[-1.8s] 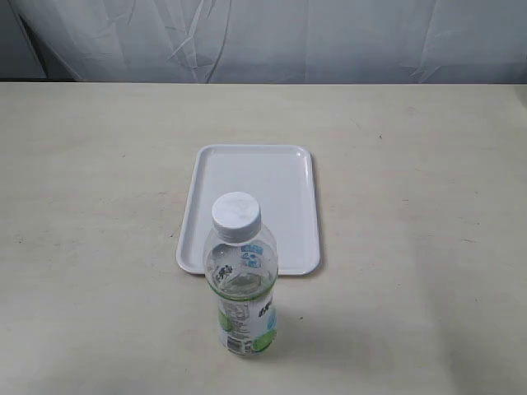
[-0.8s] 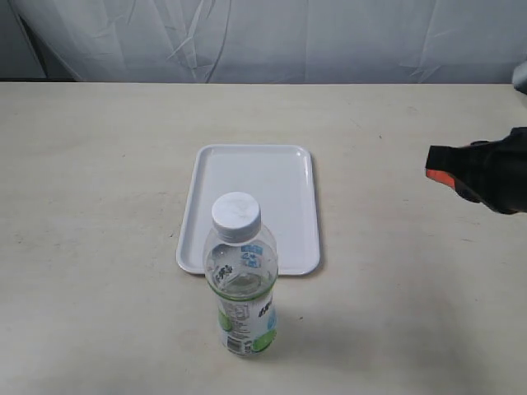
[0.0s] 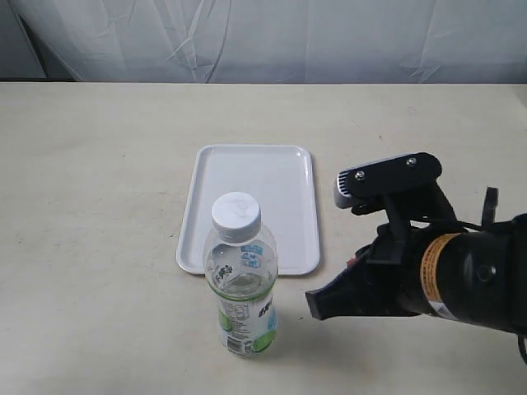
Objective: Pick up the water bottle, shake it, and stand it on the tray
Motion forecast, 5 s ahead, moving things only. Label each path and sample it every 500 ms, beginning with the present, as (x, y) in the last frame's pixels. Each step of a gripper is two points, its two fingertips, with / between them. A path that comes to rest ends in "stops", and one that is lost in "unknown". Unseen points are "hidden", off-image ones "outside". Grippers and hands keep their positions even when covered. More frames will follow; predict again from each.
clear water bottle with white cap: (242, 277) (242, 277) (242, 277) (242, 277) (236, 271) (236, 266) (242, 264) (237, 260) (245, 255) stops
robot's right gripper: (344, 266)/(344, 266) (304, 316)/(304, 316) (229, 356)/(311, 287) outside/(279, 307) (207, 375)/(273, 287) (223, 351)/(285, 267) (228, 324)/(292, 254) (214, 348)/(280, 280) (227, 311)/(295, 251) (227, 310)/(295, 250) (204, 301)/(276, 242)

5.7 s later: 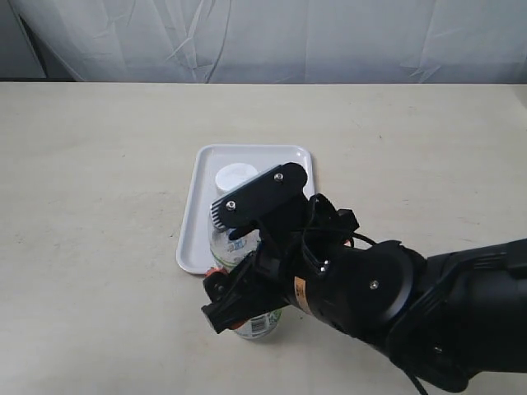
clear water bottle with white cap: (247, 255) (271, 195) (294, 162) (314, 169) (333, 177) (322, 150) (281, 164) (337, 152) (288, 149) (272, 157) (255, 162)
robot's right gripper: (211, 279)/(279, 227) (221, 270)/(268, 234) (283, 172)/(344, 147) (328, 169)/(394, 149) (292, 197)/(354, 174) (298, 230)/(358, 204) (259, 245)/(318, 213) (291, 200)/(350, 167) (263, 129)/(321, 101) (252, 171)/(302, 152) (223, 178)/(265, 161)

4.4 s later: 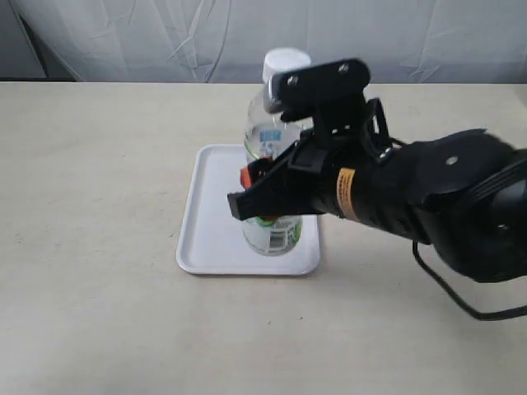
clear water bottle with white cap: (277, 155) (255, 165) (254, 149) (242, 111) (254, 149) (254, 154) (258, 152) stops
robot's right gripper: (243, 170)/(295, 150) (232, 172)/(276, 158) (228, 161)/(267, 148) (213, 122)/(248, 108) (231, 161)/(267, 142) (235, 175)/(272, 150) (252, 192)/(294, 168) (276, 224)/(294, 210) (376, 239)/(386, 234) (430, 217)/(441, 214) outside

